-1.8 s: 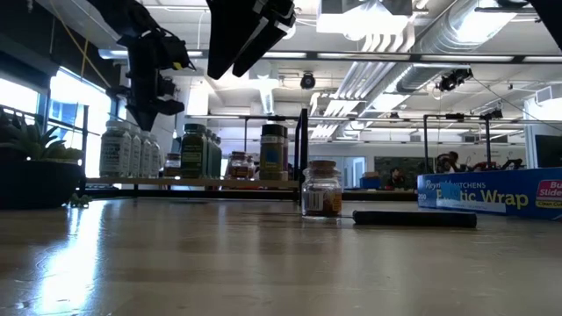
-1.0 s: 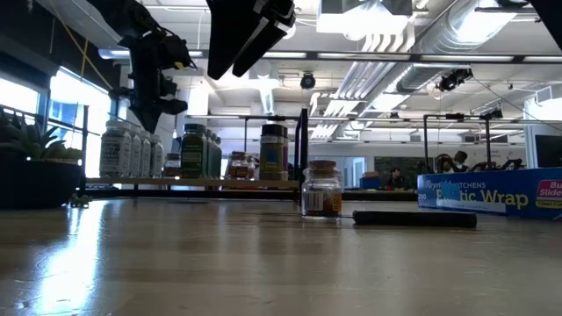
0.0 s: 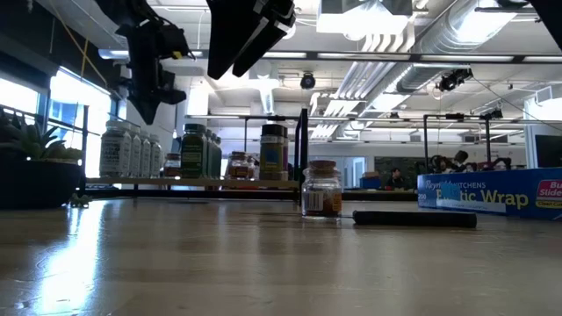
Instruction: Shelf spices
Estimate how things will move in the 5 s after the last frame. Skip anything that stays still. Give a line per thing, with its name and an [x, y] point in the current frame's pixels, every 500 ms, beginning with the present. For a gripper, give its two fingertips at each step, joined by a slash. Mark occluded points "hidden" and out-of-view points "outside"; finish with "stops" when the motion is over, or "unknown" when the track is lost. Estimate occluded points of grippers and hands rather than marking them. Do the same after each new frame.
small glass spice jar with cork lid: [322, 190] [322, 190] [322, 190] [322, 190] [322, 190] [322, 190] [322, 190] [335, 190] [306, 190] [294, 190] [293, 190]
black-handled knife: [360, 219] [360, 219] [360, 219] [360, 219] [360, 219] [360, 219] [360, 219] [358, 219] [351, 219] stops
robot's left gripper: [150, 124]/[150, 124] [176, 71]/[176, 71] outside outside [296, 73]/[309, 38] [288, 129]/[315, 108] [311, 156]/[347, 142] [319, 171]/[357, 155] [297, 133]/[336, 118] [279, 172]/[320, 167] [278, 191]/[322, 189]
robot's right gripper: [214, 78]/[235, 76] [262, 94]/[276, 80] [332, 74]/[318, 70] [374, 13]/[356, 25] [414, 41]/[409, 39] [422, 56]/[411, 51] [445, 46]/[424, 43] [478, 27]/[441, 26] [506, 13]/[457, 15] [501, 11]/[455, 13] [501, 10]/[454, 12]

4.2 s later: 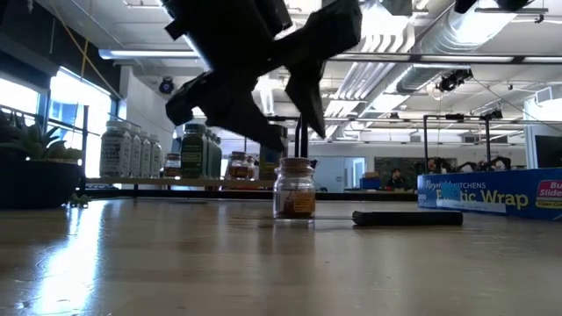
robot's left gripper: [286, 145]/[324, 133] [275, 184]/[321, 180] [278, 201]/[316, 198] [289, 195]/[297, 208] [305, 201]/[303, 222] [287, 166]/[310, 171] [274, 180]/[325, 166] [288, 193]/[317, 188] [309, 189]/[307, 198] [283, 183]/[296, 196] [269, 179]/[310, 179]

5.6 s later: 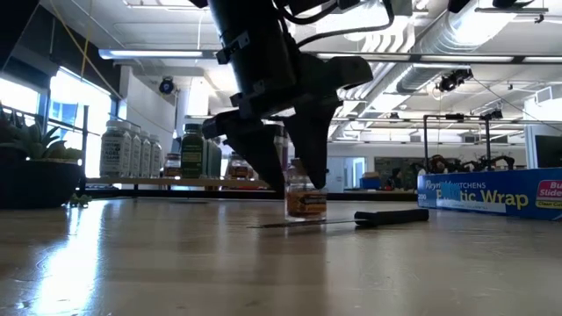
small glass spice jar with cork lid: [306, 190] [311, 189] [307, 190] [281, 173] [214, 132] [157, 109] [160, 136] [164, 147] [162, 158] [162, 163] [162, 163]
robot's left gripper: [282, 191]/[318, 188] [294, 187]/[319, 187] [295, 187]/[315, 192] [302, 188]/[314, 190] [231, 111]/[233, 112] [153, 105]/[155, 107] [158, 132]/[159, 134] [162, 146]/[164, 148] [163, 158]/[165, 161] [162, 155]/[164, 161] [164, 152]/[166, 158]
robot's right gripper: [497, 9]/[451, 13] [497, 9]/[451, 13] [502, 9]/[454, 14] [503, 9]/[454, 14] [522, 5]/[467, 10] outside/[473, 1] outside/[454, 9] outside/[450, 16] stops

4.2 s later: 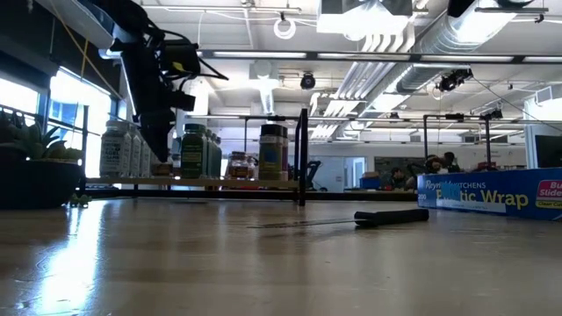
robot's left gripper: [162, 157]/[165, 161] [162, 154]/[164, 160] [167, 150]/[169, 157] [178, 131]/[180, 139] [173, 114]/[176, 119] [158, 147]/[161, 150] [160, 145]/[163, 150] [172, 103]/[175, 105] [182, 58]/[186, 51] outside outside
robot's right gripper: outside/[451, 17] outside/[451, 17] outside/[450, 17] outside/[451, 17] outside/[459, 13] outside/[458, 14] outside/[457, 14] outside outside outside outside

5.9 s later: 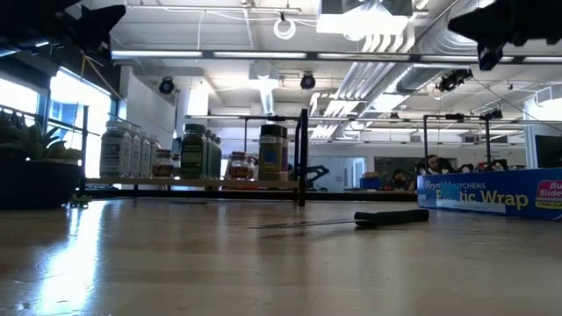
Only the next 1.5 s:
robot's left gripper: [125, 8]/outside [127, 33]/[102, 11] [136, 69]/[118, 54] [138, 72]/[121, 60]
robot's right gripper: [444, 22]/[443, 23] [425, 95]/[424, 96] [446, 82]/[444, 84] [448, 88]/[446, 89]

